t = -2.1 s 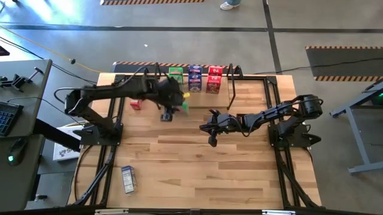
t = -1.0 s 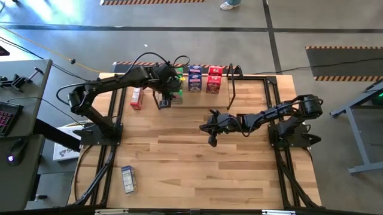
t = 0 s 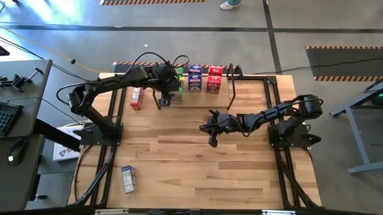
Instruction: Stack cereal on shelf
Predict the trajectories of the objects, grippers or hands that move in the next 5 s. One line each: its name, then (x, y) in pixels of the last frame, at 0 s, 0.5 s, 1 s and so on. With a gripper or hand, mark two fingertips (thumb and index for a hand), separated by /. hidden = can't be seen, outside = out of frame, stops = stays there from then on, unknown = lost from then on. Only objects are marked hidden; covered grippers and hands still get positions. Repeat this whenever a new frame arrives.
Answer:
robot's left gripper: (174, 86)/(173, 95) (173, 85)/(173, 93) (173, 91)/(173, 99) (181, 104)/(181, 106) (182, 97)/(182, 98) (180, 105)/(180, 107) (151, 140)/(151, 141) (128, 172)/(132, 175) (123, 182)/(133, 183) stops
robot's right gripper: (200, 130)/(200, 130) (200, 130)/(200, 130) (197, 123)/(197, 123) (197, 122)/(197, 122) (197, 123)/(197, 123) (198, 123)/(198, 123) (198, 126)/(198, 126) (198, 130)/(198, 130) stops

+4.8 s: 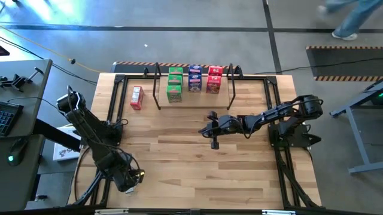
blue cereal box: (129, 179) (133, 177) (137, 174) (141, 172) (162, 162) (175, 157) (176, 156) (179, 153) (190, 115) (196, 96) (198, 95)
robot's left gripper: (123, 179)/(133, 181) (124, 179)/(134, 181) (131, 174)/(139, 177) (138, 169)/(144, 174) (159, 156)/(162, 164) (171, 154)/(172, 163) (174, 152)/(176, 161) (173, 152)/(174, 161) (172, 144)/(172, 153) (174, 129)/(174, 137) (175, 124)/(175, 131)
robot's right gripper: (198, 132)/(198, 132) (198, 133)/(198, 133) (198, 134)/(198, 134) (198, 146)/(196, 138) (191, 156)/(186, 146) (186, 161)/(181, 149) (184, 160)/(180, 149) (185, 157)/(182, 150) (193, 122)/(193, 114) (199, 98)/(199, 91) (197, 99)/(197, 92)

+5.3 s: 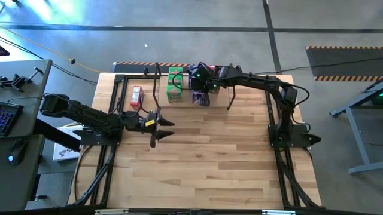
robot's left gripper: (175, 126)/(174, 133) (175, 124)/(175, 130) (175, 125)/(175, 125) (175, 124)/(175, 124) (163, 107)/(163, 107) (134, 88)/(134, 88) (130, 99)/(135, 103) stops
robot's right gripper: (196, 97)/(196, 88) (206, 98)/(206, 91) (205, 103)/(206, 103) (201, 98)/(201, 98) (206, 105)/(206, 105) (209, 110)/(209, 110) (209, 114)/(209, 114) stops

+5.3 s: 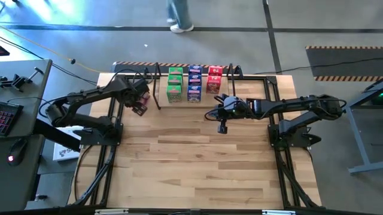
red cereal box: (141, 102) (142, 104) (143, 103) (144, 103) (142, 108) (139, 112) (152, 128) (180, 140) (183, 143) (170, 144) (170, 144)
hand on the right: outside outside outside outside outside outside outside outside outside (139, 45)/(142, 48) (156, 41)/(159, 41)
robot's left gripper: (130, 103)/(136, 107) (134, 106)/(139, 110) (132, 103)/(140, 109) (135, 102)/(142, 108) (134, 103)/(140, 109) (129, 111)/(134, 116) (139, 126)/(142, 132) (168, 136)/(169, 143) (176, 137)/(176, 145) (171, 140)/(172, 149) (151, 135)/(153, 140)
robot's right gripper: (208, 115)/(208, 115) (208, 115)/(208, 115) (208, 117)/(208, 117) (208, 117)/(208, 117) (208, 117)/(208, 117) (208, 117)/(208, 117) (208, 120)/(208, 120) (207, 124)/(207, 124) (208, 129)/(207, 126) (198, 137)/(198, 125) (183, 145)/(184, 133)

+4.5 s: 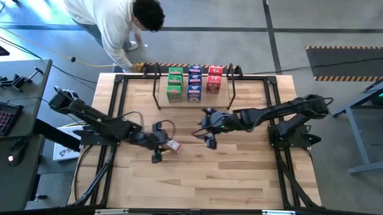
red cereal box: (170, 144) (170, 144) (170, 143) (172, 141) (175, 140) (181, 140) (187, 143) (190, 144) (187, 142) (185, 137) (188, 133)
hand on the right: (139, 45)/(142, 48) (156, 41)/(159, 41) (170, 37)/(173, 36) outside outside outside outside outside outside outside outside
robot's left gripper: (171, 140)/(172, 149) (151, 135)/(153, 140) (159, 135)/(159, 137) (160, 138)/(160, 140) (163, 140)/(163, 141) (168, 139)/(168, 140) (176, 141)/(176, 142) (176, 140)/(177, 141) (171, 138)/(171, 139) (167, 135)/(167, 136) (167, 136)/(167, 137)
robot's right gripper: (198, 137)/(198, 125) (183, 145)/(184, 133) (181, 145)/(183, 133) (180, 146)/(182, 134) (181, 147)/(183, 135) (179, 147)/(180, 135) (178, 147)/(179, 135) (180, 148)/(180, 137) (180, 146)/(180, 139) (180, 137)/(180, 130) (192, 136)/(193, 129)

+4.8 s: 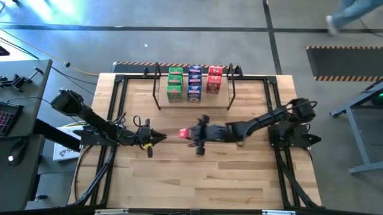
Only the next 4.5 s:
red cereal box: (188, 134) (188, 132) (188, 131) (196, 134) (199, 135) (199, 135) hidden hidden hidden hidden
robot's left gripper: (167, 136)/(167, 137) (167, 136)/(167, 137) (167, 136)/(167, 137) (167, 136)/(167, 137) (167, 136)/(167, 137) (167, 136)/(167, 137) (167, 137)/(168, 138) (168, 139)/(168, 141) (171, 134)/(171, 135) (169, 125)/(169, 126)
robot's right gripper: (186, 138)/(187, 131) (193, 133)/(195, 126) (190, 133)/(191, 127) (193, 138)/(195, 131) (195, 140)/(198, 130) (202, 136)/(206, 125) (196, 141)/(199, 128) (197, 138)/(199, 129) (197, 136)/(198, 130) (208, 110)/(208, 103)

